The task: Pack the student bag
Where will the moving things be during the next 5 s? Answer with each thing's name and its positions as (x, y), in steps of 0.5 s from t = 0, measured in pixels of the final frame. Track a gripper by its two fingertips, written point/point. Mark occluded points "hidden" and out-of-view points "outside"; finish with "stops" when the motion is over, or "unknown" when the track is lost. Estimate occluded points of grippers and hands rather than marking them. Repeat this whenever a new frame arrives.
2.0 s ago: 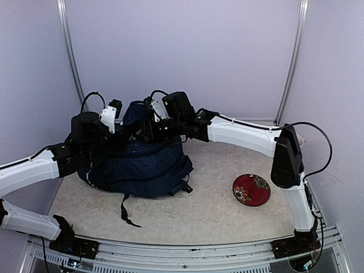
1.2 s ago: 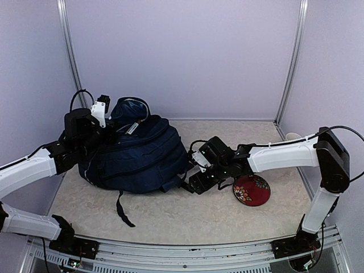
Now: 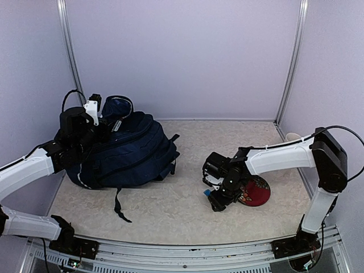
navy blue backpack: (119, 148) (120, 148) (121, 149) (131, 155) (141, 162) (145, 164) (144, 164) (145, 166) (146, 168) (148, 172) (154, 169)
black marker with blue cap: (213, 198) (214, 202) (209, 188) (191, 163) (172, 137) (163, 133) (162, 143) (163, 146) (164, 149) hidden hidden
white pen: (117, 126) (117, 126) (119, 127) (133, 133) (147, 139) (152, 142) (149, 144) (152, 144) (155, 143) hidden hidden
robot's left gripper: (103, 119)/(106, 119) (104, 119)/(107, 119) (108, 120)/(111, 121) (142, 133)/(145, 134) (150, 135)/(152, 136) (147, 134)/(149, 135) (146, 134)/(149, 135) (146, 134)/(149, 135) (152, 139)/(154, 140) (160, 147)/(175, 161) (144, 135)/(163, 150)
robot's right gripper: (214, 210)/(225, 203) (210, 204)/(215, 200) (207, 189)/(211, 187) (207, 125)/(211, 124) (168, 125)/(171, 122) (162, 139)/(164, 134) (157, 150)/(160, 134) (165, 141)/(168, 121) (183, 146)/(194, 143) (188, 143)/(188, 143) (189, 127)/(189, 127)

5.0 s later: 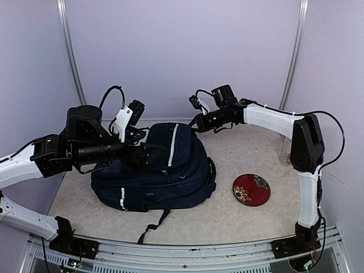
robot's left gripper: (146, 135)/(164, 151) (137, 158)/(156, 174) (143, 161)/(158, 177) (155, 173)/(156, 174) (157, 173)/(158, 175) (155, 172)/(156, 174) (153, 173)/(154, 175) (155, 174)/(156, 175) (156, 171)/(157, 173) stops
robot's right gripper: (189, 128)/(189, 128) (201, 117)/(208, 115) (184, 163)/(189, 159) (172, 184)/(177, 181) (165, 181)/(171, 178) (183, 173)/(183, 173) (190, 176)/(192, 175) (168, 182)/(172, 178) (168, 173)/(174, 171) (168, 168)/(173, 167) (167, 171)/(174, 169)

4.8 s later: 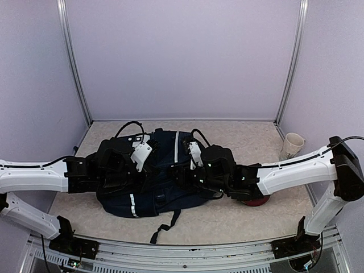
robot's left gripper: (158, 170)/(159, 172) (159, 171)/(160, 173) (159, 172)/(160, 173) (157, 172)/(158, 173) (154, 172)/(155, 173) (124, 155)/(142, 161) (122, 184)/(141, 187) (103, 156)/(117, 152) (138, 162)/(154, 177) (144, 175)/(154, 191) (155, 177)/(161, 198)
robot's right gripper: (168, 170)/(174, 168) (172, 172)/(175, 171) (175, 173)/(175, 173) (194, 169)/(195, 169) (200, 168)/(200, 168) (196, 171)/(196, 171) (195, 173)/(195, 173) (164, 191)/(164, 191) (163, 190)/(164, 190) (166, 187)/(166, 187) (166, 188)/(167, 188)

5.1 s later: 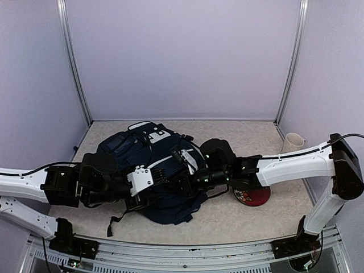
navy blue backpack: (151, 169) (151, 170) (153, 171) (156, 174) (157, 176) (155, 174) (152, 173) (151, 176) (151, 177) stops
robot's left gripper: (157, 173)/(163, 194) (157, 172)/(161, 184) (156, 177)/(157, 178) (147, 179)/(147, 181) (146, 178)/(146, 179) (128, 155)/(138, 170) (94, 155)/(117, 156) (104, 158)/(120, 152) (111, 123)/(131, 134) (149, 172)/(155, 190) (157, 184)/(158, 186)
robot's right gripper: (166, 188)/(167, 188) (168, 189)/(168, 189) (187, 173)/(187, 173) (203, 159)/(204, 159) (202, 160)/(203, 160) (199, 160)/(199, 160) (186, 175)/(186, 175) (168, 195)/(169, 195) (167, 196)/(167, 196) (169, 197)/(169, 196) (173, 193)/(173, 193)

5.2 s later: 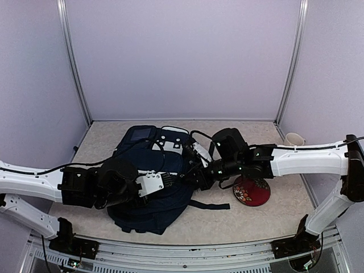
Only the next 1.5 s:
robot's left gripper: (156, 182)/(156, 183) (155, 179)/(156, 181) (174, 135)/(192, 161) (76, 131)/(97, 127)
robot's right gripper: (184, 180)/(184, 180) (195, 161)/(206, 153) (226, 152)/(242, 147) (239, 148)/(257, 147)

